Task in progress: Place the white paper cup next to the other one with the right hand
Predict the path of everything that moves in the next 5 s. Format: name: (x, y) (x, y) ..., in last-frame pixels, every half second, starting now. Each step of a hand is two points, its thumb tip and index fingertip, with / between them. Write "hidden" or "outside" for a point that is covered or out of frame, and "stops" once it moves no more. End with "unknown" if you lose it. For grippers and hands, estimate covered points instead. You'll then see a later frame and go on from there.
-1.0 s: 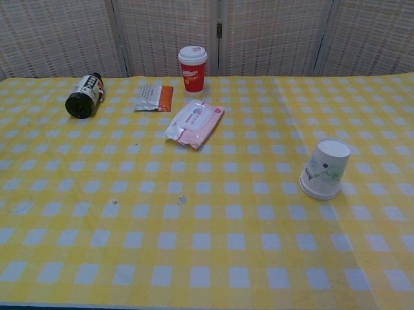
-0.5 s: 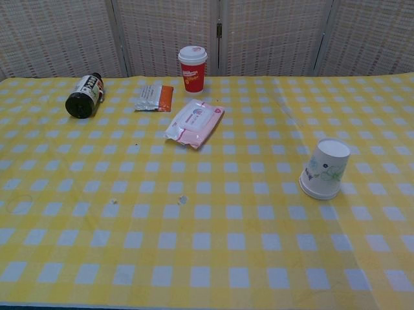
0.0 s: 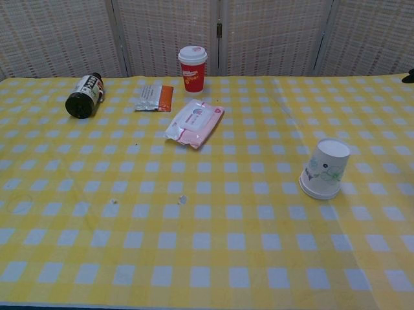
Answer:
white floral paper cup: (325, 168) (325, 168) (325, 168) (325, 168) (327, 163) (333, 138) (322, 125) (287, 148) (279, 163) (280, 166) (283, 170)
right robot hand: (413, 123)/(402, 81) (373, 154)/(340, 117) (347, 163)/(310, 133) (341, 161)/(310, 138) (341, 155)/(314, 138) (350, 131)/(321, 113) (341, 117)/(310, 99) (301, 140)/(274, 125) (290, 156)/(265, 141) (290, 159)/(266, 145) (295, 146)/(265, 126)

